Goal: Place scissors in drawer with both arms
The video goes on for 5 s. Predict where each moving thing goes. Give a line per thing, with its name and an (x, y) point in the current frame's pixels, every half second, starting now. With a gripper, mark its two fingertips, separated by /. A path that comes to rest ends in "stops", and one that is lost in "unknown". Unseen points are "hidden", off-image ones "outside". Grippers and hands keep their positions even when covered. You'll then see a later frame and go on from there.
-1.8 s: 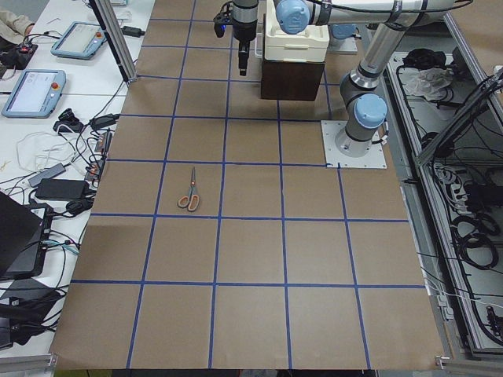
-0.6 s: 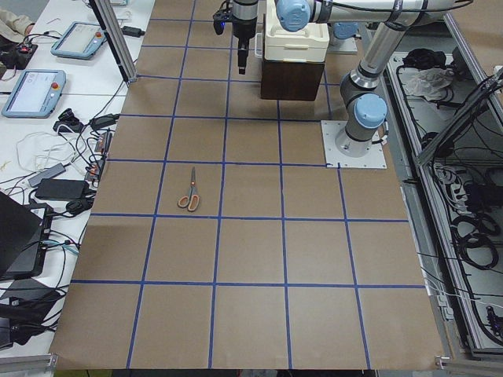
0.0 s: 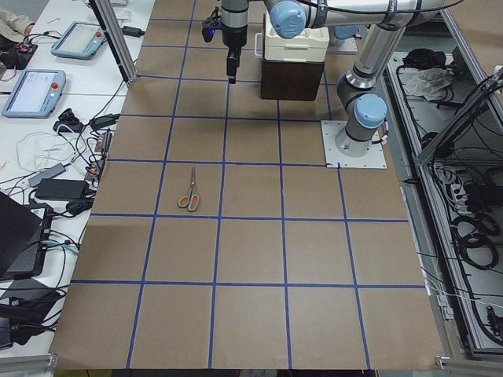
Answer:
robot's left gripper: (232, 85)/(236, 69) (220, 118)/(229, 101) (207, 139)/(222, 123) (197, 154)/(217, 142) (191, 167)/(213, 159) (187, 181)/(211, 177) (181, 184)/(204, 183) (175, 190)/(198, 190) (179, 188)/(201, 189) (182, 189)/(202, 190) (183, 190)/(201, 190)
robot's right gripper: (236, 6)/(221, 3) (244, 23)/(228, 25) (251, 34)/(236, 38) (253, 40)/(238, 45) (253, 41)/(238, 46) (253, 43)/(239, 48) (256, 44)/(242, 49) (257, 45)/(244, 51) (258, 45)/(245, 51) (259, 44)/(247, 49) (261, 45)/(249, 51)

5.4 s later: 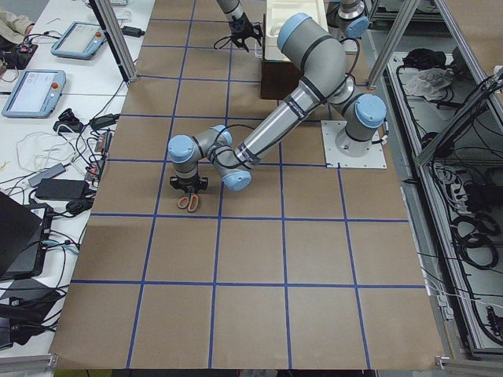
orange-handled scissors: (189, 193) (188, 192) (187, 190) (188, 171) (189, 152) (189, 133) (193, 118) (196, 107) (199, 98) (203, 88) (208, 75)
wooden drawer with white handle: (277, 50) (274, 50) (270, 50) (265, 50) (260, 50) (255, 50) (249, 51) stops
robot's left gripper: (187, 191)/(198, 191) (187, 190)/(195, 190) (186, 184)/(193, 184) (186, 173)/(194, 173) (187, 151)/(195, 152) (189, 130)/(197, 130) (192, 112)/(200, 113) (193, 104)/(201, 104) (197, 95)/(205, 95) (200, 88)/(208, 88) (205, 74)/(213, 74)
robot's right gripper: (262, 46)/(251, 52) (258, 49)/(251, 52) (252, 48)/(248, 50) (246, 47)/(242, 49) (240, 47)/(236, 49) (235, 47)/(231, 49) (231, 48)/(226, 49) (226, 47)/(221, 48) (222, 47)/(217, 48) (216, 37)/(210, 38) (223, 6)/(208, 6)

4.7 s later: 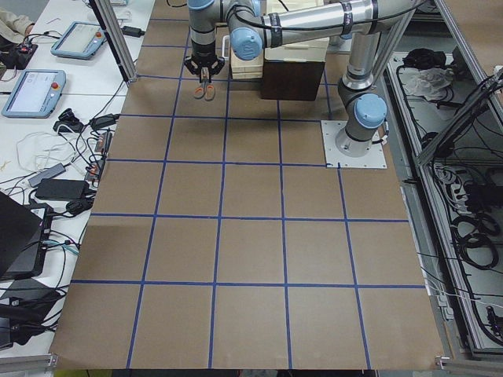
orange-handled scissors: (204, 84) (211, 69) (224, 54) (234, 44) (238, 41) (241, 41) (244, 43) (245, 46) (245, 49) (245, 53) (244, 54)
robot's left gripper: (202, 83)/(210, 83) (208, 68)/(216, 67) (219, 54)/(226, 53) (230, 43)/(236, 42) (237, 39)/(243, 38) (238, 40)/(244, 38) (240, 43)/(246, 42) (242, 45)/(248, 44) (241, 45)/(247, 44) (236, 44)/(251, 40) (227, 37)/(245, 34)
robot's right gripper: (216, 26)/(206, 27) outside outside outside outside outside outside outside outside stops

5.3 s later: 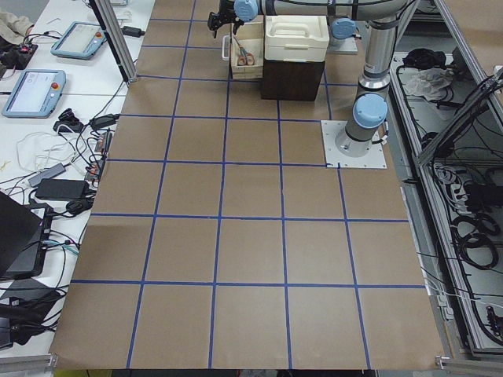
robot's left gripper: (215, 38)/(234, 35) (209, 39)/(227, 35) (208, 45)/(224, 37) (206, 57)/(218, 46) (225, 59)/(229, 44) (232, 62)/(233, 46) (230, 67)/(229, 50) (230, 67)/(229, 51) (231, 65)/(229, 48) (231, 68)/(229, 51) (230, 71)/(229, 54)

